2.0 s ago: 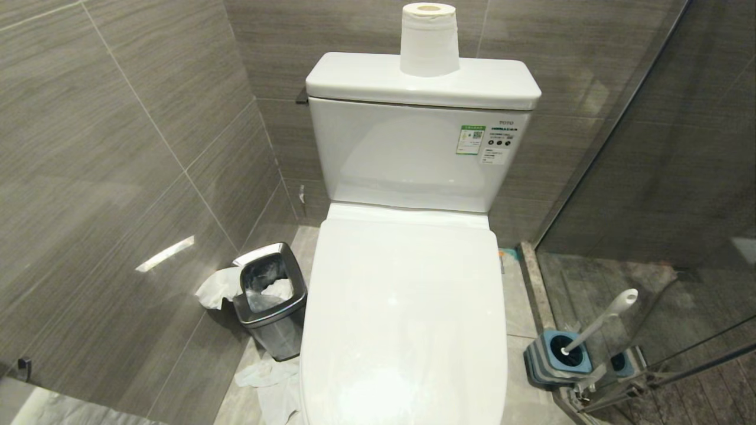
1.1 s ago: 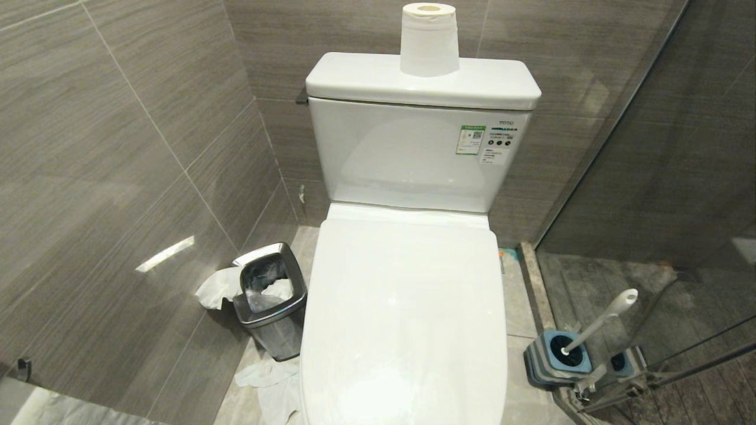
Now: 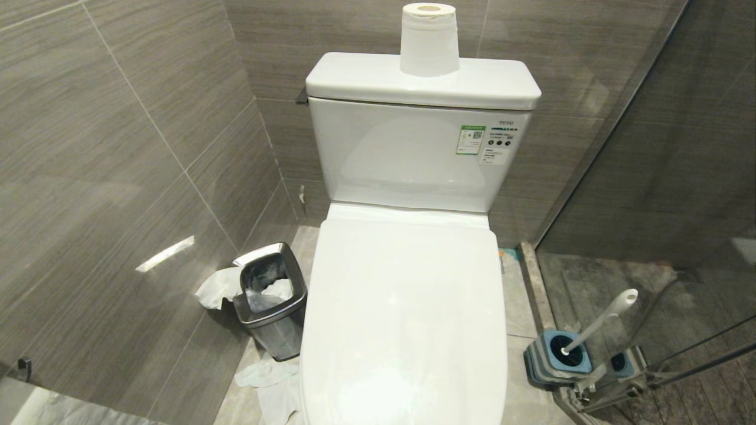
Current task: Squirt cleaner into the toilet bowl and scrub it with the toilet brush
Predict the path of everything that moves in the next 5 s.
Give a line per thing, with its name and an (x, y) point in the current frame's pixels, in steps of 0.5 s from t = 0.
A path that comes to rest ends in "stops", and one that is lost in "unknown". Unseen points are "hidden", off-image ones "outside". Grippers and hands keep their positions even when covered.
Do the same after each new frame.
robot's left gripper: outside outside outside outside outside outside (18, 185) (182, 217) (233, 233) (250, 257) (265, 269)

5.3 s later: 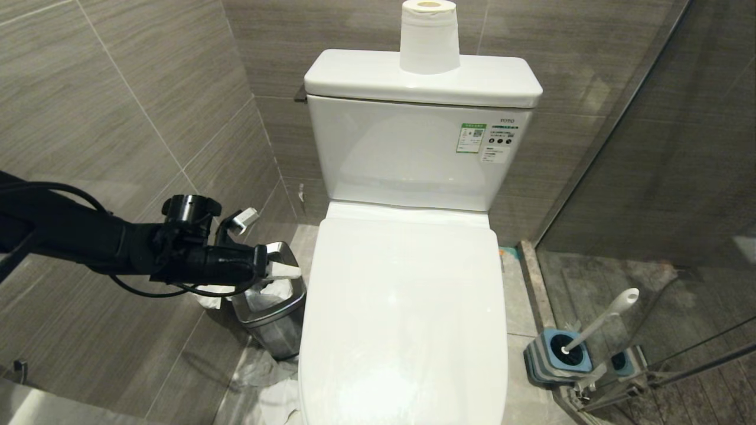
robot's left gripper: (283, 271) (274, 280) (269, 283) (268, 291) (262, 317) (260, 341) (255, 352) (256, 370) (280, 383) (285, 379) (287, 380)

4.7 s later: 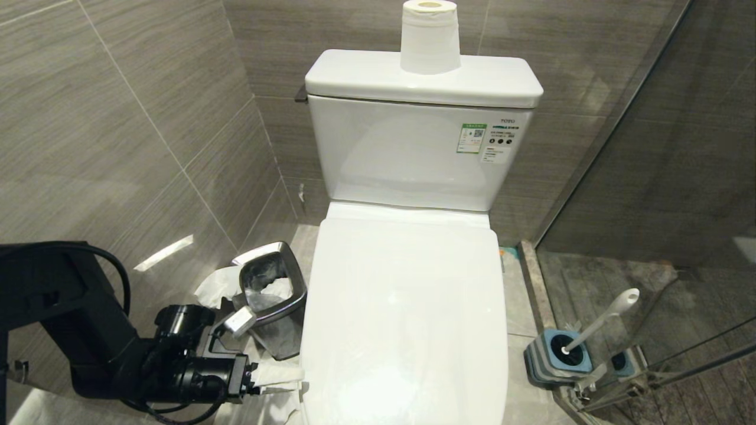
robot's left gripper: (287, 380) (286, 379) (287, 380) (293, 382) (301, 383) (302, 382) (299, 385) (296, 385) (292, 394) (293, 392) (298, 376)

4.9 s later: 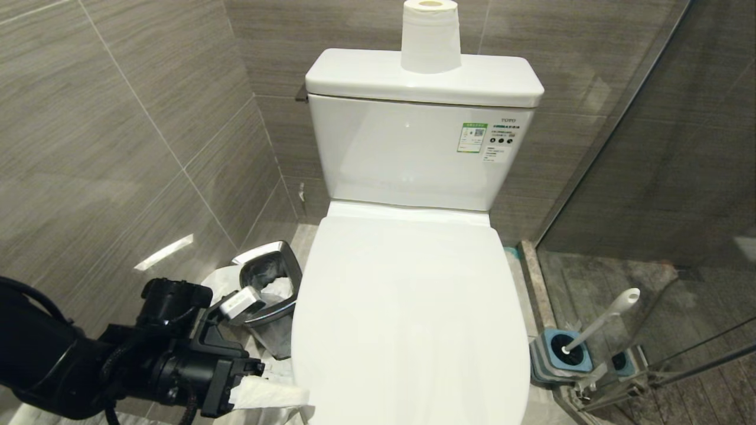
white toilet lid: (410, 345) (412, 337) (415, 325) (419, 300) (421, 261) (424, 214) (426, 164) (427, 127) (426, 115) (425, 104) (423, 100)
white toilet seat ring: (410, 353) (411, 346) (413, 335) (418, 312) (420, 276) (422, 228) (425, 176) (426, 136) (425, 124) (424, 112) (422, 107)
robot's left gripper: (297, 384) (297, 357) (298, 331) (302, 299) (300, 262) (299, 208) (299, 151) (305, 92) (322, 94) (330, 96) (335, 89)

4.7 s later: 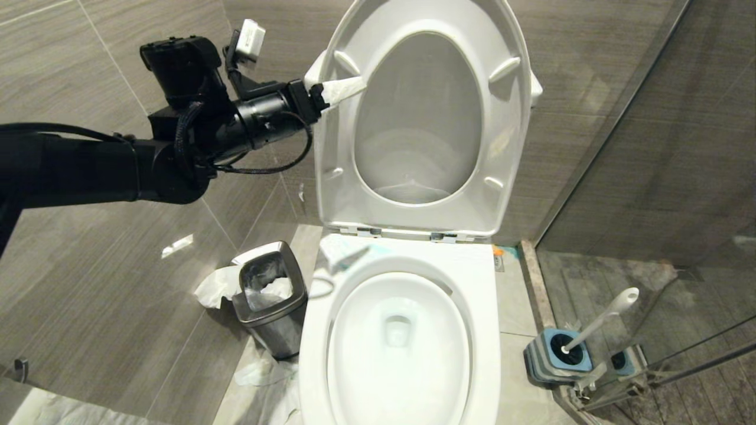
robot's left gripper: (332, 92) (338, 90) (346, 104) (340, 81) (316, 47) (263, 73) (209, 25) outside outside stops

